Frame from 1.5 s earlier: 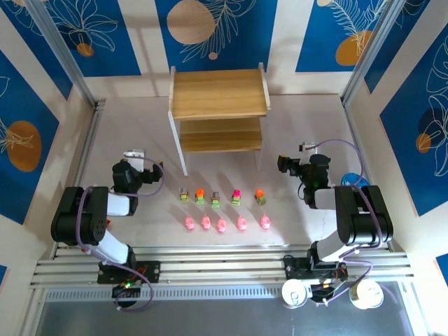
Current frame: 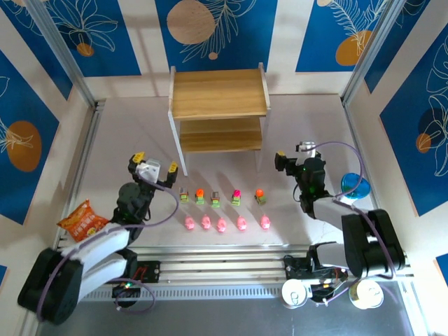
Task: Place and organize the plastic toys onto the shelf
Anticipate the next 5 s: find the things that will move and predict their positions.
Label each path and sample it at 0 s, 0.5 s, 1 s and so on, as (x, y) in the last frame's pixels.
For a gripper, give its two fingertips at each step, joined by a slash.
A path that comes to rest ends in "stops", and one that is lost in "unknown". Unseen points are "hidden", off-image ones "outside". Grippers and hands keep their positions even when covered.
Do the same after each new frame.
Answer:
robot's left gripper: (144, 154)/(171, 161) (150, 172)/(177, 181) (153, 181)/(179, 188) (154, 182)/(180, 189) (154, 183)/(180, 189) (155, 183)/(181, 190) (155, 183)/(181, 190) (155, 183)/(181, 190) (155, 183)/(181, 190) (159, 183)/(184, 191) (164, 182)/(189, 191)
robot's right gripper: (282, 152)/(307, 151) (277, 158)/(304, 164) (263, 207)/(288, 205) (260, 216)/(280, 215) (259, 220)/(275, 220) (261, 224)/(275, 225) (261, 223)/(273, 223) (259, 222)/(270, 222) (261, 222)/(270, 222) (265, 221)/(270, 221) (258, 206)/(264, 206)

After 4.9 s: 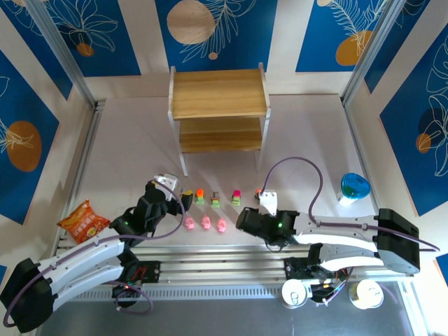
robot's left gripper: (164, 182)/(188, 191) (169, 184)/(193, 194) (179, 185)/(201, 198) stops
robot's right gripper: (259, 211)/(265, 211) (251, 183)/(257, 183) (245, 156)/(250, 156) (244, 145)/(249, 145) (245, 142)/(250, 142) (245, 139)/(250, 139) (245, 137)/(251, 137) (246, 135)/(254, 136) (243, 135)/(255, 136) (244, 142)/(258, 143) (241, 165)/(254, 164)

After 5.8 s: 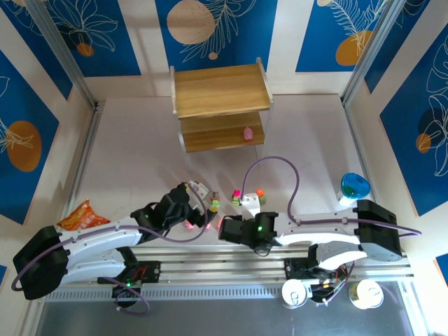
robot's left gripper: (195, 189)/(214, 207) (194, 188)/(213, 206) (194, 188)/(213, 206) (194, 188)/(212, 206) (194, 188)/(212, 206) (194, 188)/(212, 206) (194, 188)/(213, 206) (194, 188)/(213, 206) (196, 187)/(214, 205) (187, 182)/(208, 197) (183, 181)/(204, 193)
robot's right gripper: (242, 217)/(255, 215) (240, 224)/(253, 223) (239, 224)/(250, 223) (239, 225)/(250, 224) (237, 224)/(248, 222) (238, 222)/(247, 222) (240, 222)/(247, 221) (243, 206)/(251, 205) (242, 179)/(249, 178) (235, 157)/(243, 155) (232, 144)/(239, 142)

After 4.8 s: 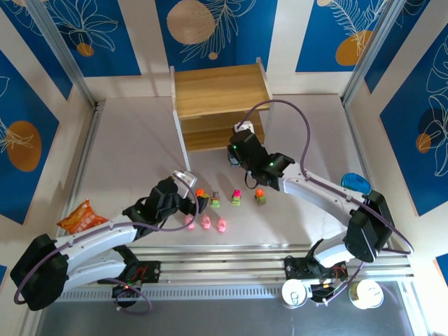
robot's left gripper: (184, 181)/(205, 194) (180, 180)/(202, 191) (180, 180)/(201, 191) (180, 180)/(201, 191) (180, 180)/(201, 191) (180, 180)/(201, 191) (180, 180)/(201, 191) (182, 181)/(203, 193) (182, 183)/(203, 196) (175, 183)/(197, 194) (173, 183)/(196, 194)
robot's right gripper: (234, 147)/(241, 146) (231, 144)/(239, 143) (232, 139)/(240, 138) (233, 137)/(241, 136) (232, 138)/(241, 136) (231, 138)/(241, 136) (234, 139)/(245, 137) (236, 157)/(247, 154) (228, 192)/(240, 189) (225, 215)/(238, 212) (221, 225)/(235, 222)

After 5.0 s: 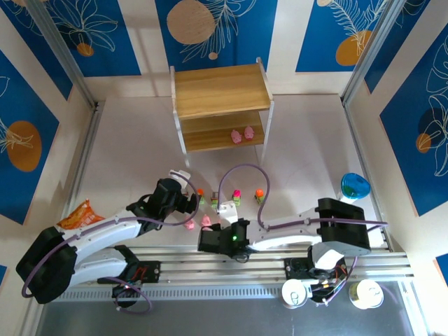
robot's left gripper: (173, 183)/(196, 194) (172, 183)/(195, 193) (172, 183)/(195, 193) (172, 183)/(195, 193) (172, 183)/(195, 193) (172, 183)/(195, 193) (173, 183)/(195, 193) (179, 183)/(201, 194) (186, 183)/(206, 197) (188, 185)/(208, 200) (188, 186)/(208, 201)
robot's right gripper: (221, 224)/(235, 221) (216, 226)/(231, 224) (216, 225)/(229, 223) (217, 225)/(229, 224) (216, 225)/(227, 224) (217, 225)/(227, 224) (219, 225)/(227, 225) (223, 221)/(231, 220) (232, 198)/(240, 197) (233, 173)/(241, 172) (224, 153)/(232, 152)

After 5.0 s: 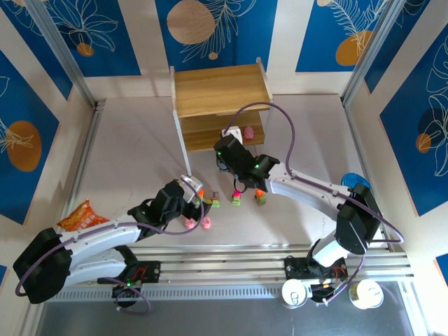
robot's left gripper: (188, 185)/(208, 201) (185, 184)/(206, 199) (182, 182)/(203, 196) (181, 182)/(203, 196) (182, 183)/(203, 197) (181, 183)/(203, 197) (177, 182)/(200, 194) (167, 181)/(191, 189) stops
robot's right gripper: (223, 152)/(231, 151) (221, 144)/(229, 142) (221, 142)/(228, 140) (219, 139)/(228, 137) (218, 139)/(229, 137) (218, 141)/(230, 138) (219, 153)/(231, 150) (214, 181)/(226, 178) (210, 206)/(222, 202) (208, 220)/(221, 216) (199, 225)/(213, 221)

